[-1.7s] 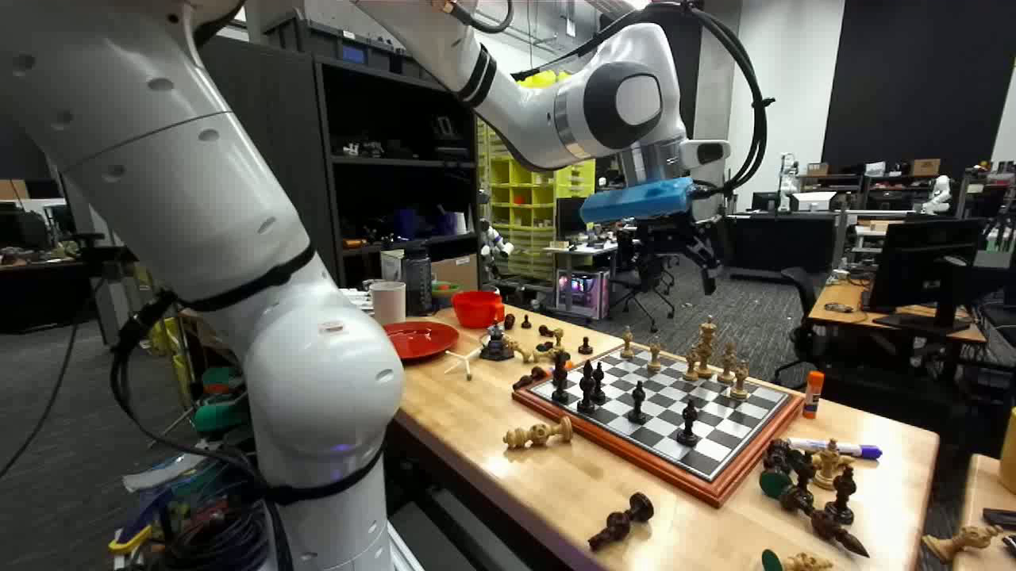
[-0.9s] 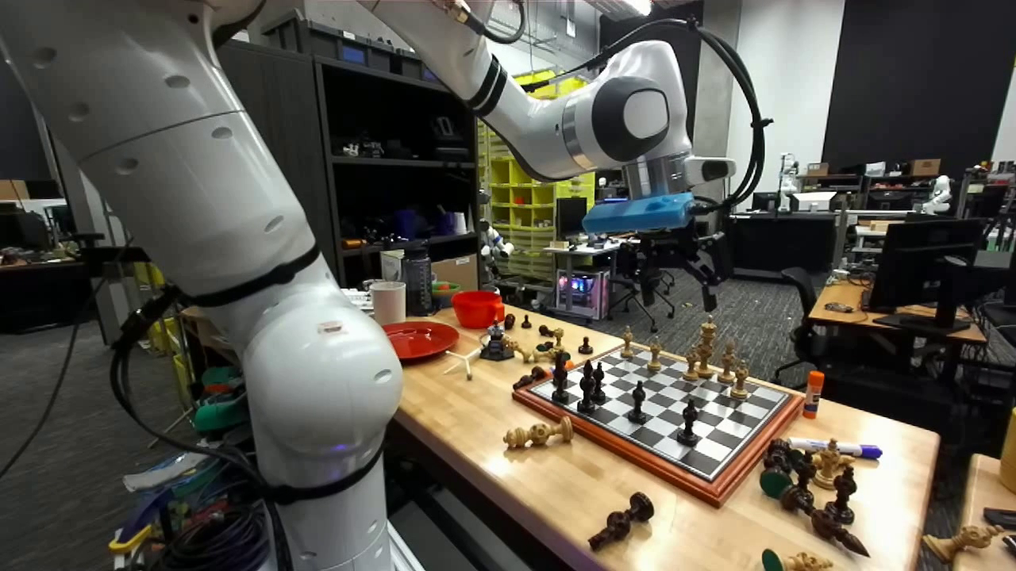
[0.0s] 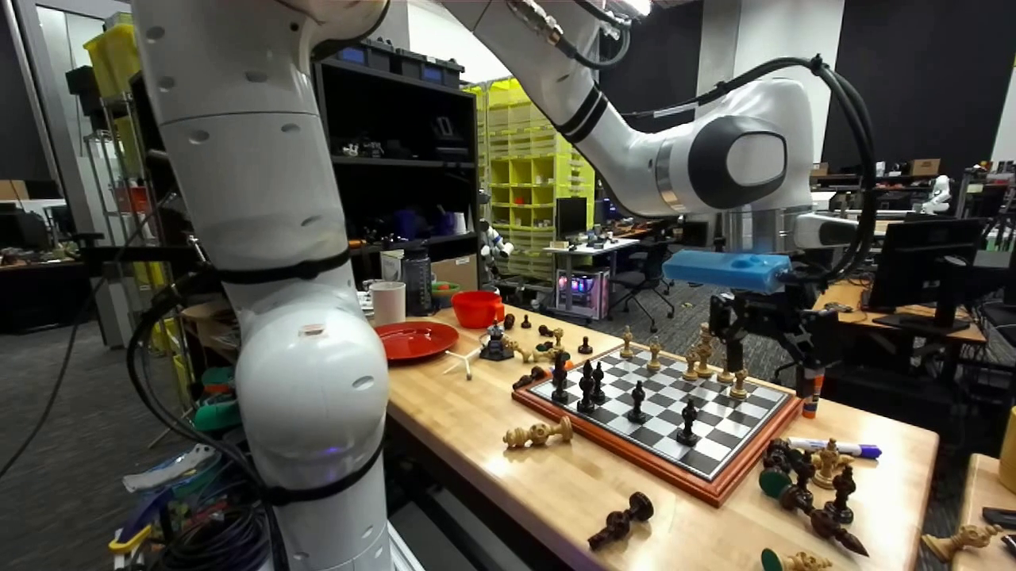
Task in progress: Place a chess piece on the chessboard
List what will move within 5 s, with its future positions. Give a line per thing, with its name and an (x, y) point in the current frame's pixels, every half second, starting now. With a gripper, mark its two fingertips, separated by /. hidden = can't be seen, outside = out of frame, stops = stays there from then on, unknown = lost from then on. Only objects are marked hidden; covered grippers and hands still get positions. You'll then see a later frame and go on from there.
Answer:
black chess pawn: (802, 481) (802, 481) (802, 481) (802, 481) (802, 481) (802, 481) (799, 480) (796, 478) (793, 469) (786, 437) (754, 415)
gripper: (802, 397)/(737, 374) (819, 437)/(757, 406) (833, 457)/(771, 425) (833, 465)/(771, 432) (829, 466)/(767, 433) (825, 469)/(764, 436) (821, 470)/(760, 437) (807, 471)/(764, 447) (793, 463)/(776, 454) (789, 438)/(772, 430) (754, 409)/(739, 401)

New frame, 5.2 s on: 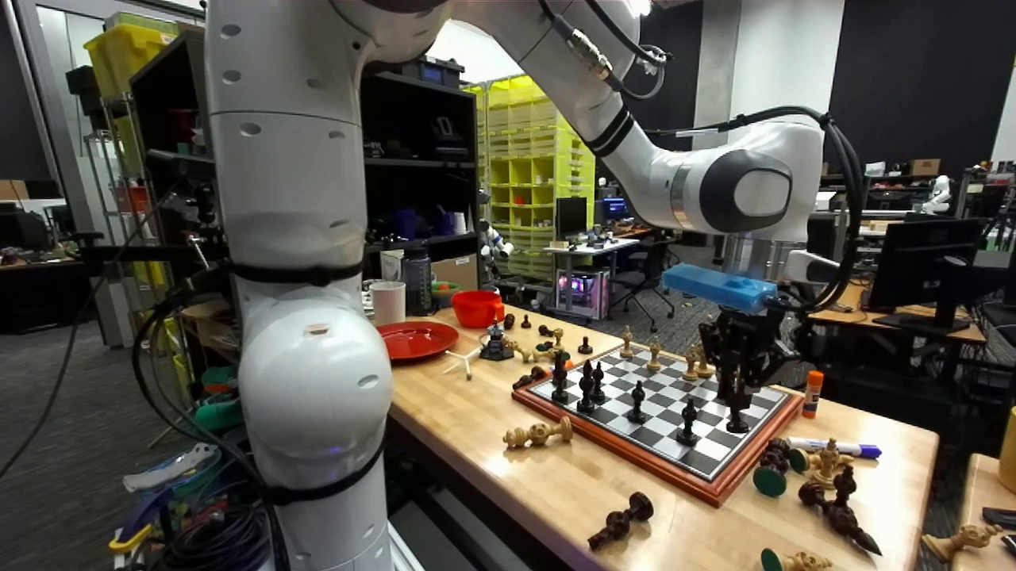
black chess pawn: (738, 409) (716, 417) (714, 422) stops
gripper: (740, 410)/(725, 402) (717, 418)/(704, 409) (717, 423)/(704, 414) (717, 427)/(704, 417) (717, 429)/(705, 418) (730, 434)/(698, 408) (782, 413)/(729, 382) (864, 423)/(790, 393) (861, 458)/(787, 423) (861, 485)/(802, 455) (880, 495)/(819, 465)

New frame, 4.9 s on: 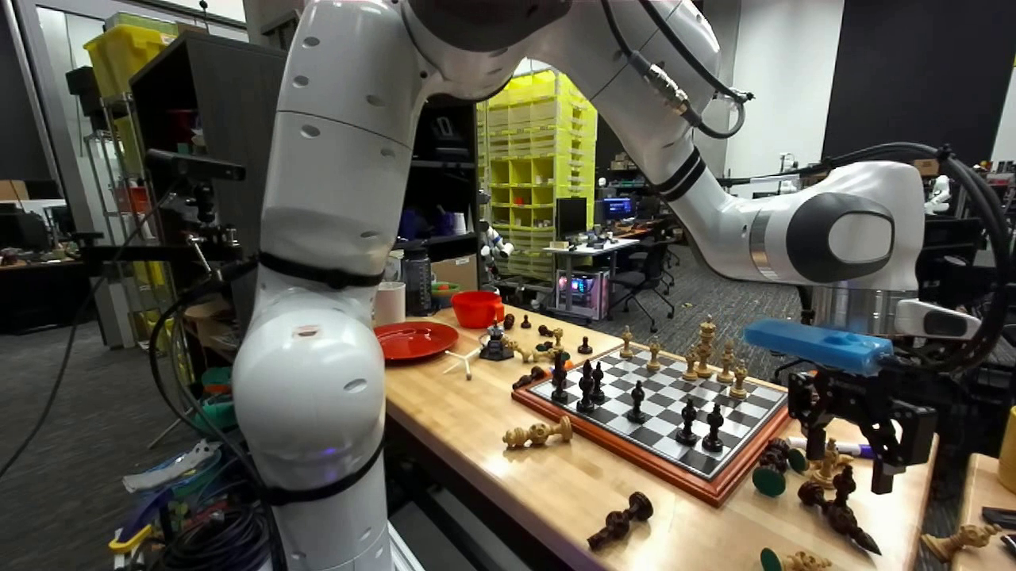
black chess pawn: (841, 495) (847, 496) (817, 448) (779, 387) (736, 337) (662, 354) (662, 366) (663, 378) (660, 382) (659, 389) (660, 399)
gripper: (879, 494)/(817, 462) (874, 498)/(841, 482) (875, 489)/(854, 479) (863, 398)/(842, 392) (747, 332)/(730, 328) (674, 352)/(660, 348) (676, 364)/(663, 359) (676, 377)/(665, 373) (669, 378)/(658, 374) (669, 391)/(660, 386) (670, 398)/(662, 393)

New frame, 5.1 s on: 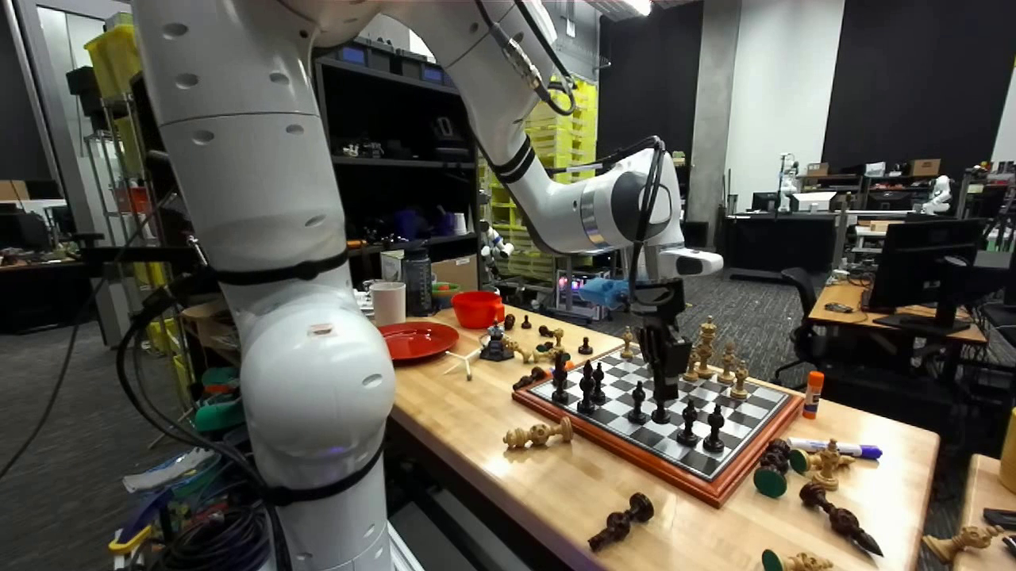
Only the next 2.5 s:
gripper: (670, 400)/(663, 395) (670, 405)/(663, 401) (677, 407)/(663, 396) (687, 377)/(660, 362) (670, 328)/(629, 315) (660, 285)/(609, 277)

